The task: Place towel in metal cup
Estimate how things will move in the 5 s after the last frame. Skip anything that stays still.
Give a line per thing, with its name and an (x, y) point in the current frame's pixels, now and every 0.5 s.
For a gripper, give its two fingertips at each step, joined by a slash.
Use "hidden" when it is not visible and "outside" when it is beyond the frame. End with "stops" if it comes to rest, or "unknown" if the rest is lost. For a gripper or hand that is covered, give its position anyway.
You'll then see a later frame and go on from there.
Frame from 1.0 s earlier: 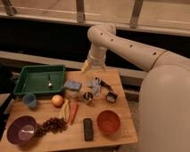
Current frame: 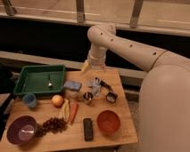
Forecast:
robot's right gripper: (86, 73)/(105, 72) (86, 73)/(105, 72) (85, 68)/(104, 67) (86, 71)/(105, 71) (86, 71)/(105, 71) (87, 74)/(105, 74) (88, 76)/(105, 76) (84, 79)/(101, 79) (84, 83)/(101, 83) (88, 84)/(102, 85) (93, 85)/(97, 86)

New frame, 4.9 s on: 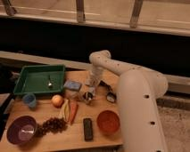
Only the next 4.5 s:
light blue towel: (92, 86) (91, 85) (92, 77) (91, 84) (90, 91) (89, 96) (88, 96) (88, 94) (89, 94) (90, 93)
robot's right gripper: (92, 85)/(98, 86) (95, 84)/(96, 84) (96, 76)/(97, 76) (96, 79)/(97, 79) (94, 88)/(95, 87) (90, 95)/(94, 94) (81, 95)/(94, 92) (80, 93)/(93, 90) (83, 90)/(96, 86) (90, 76)/(104, 74)

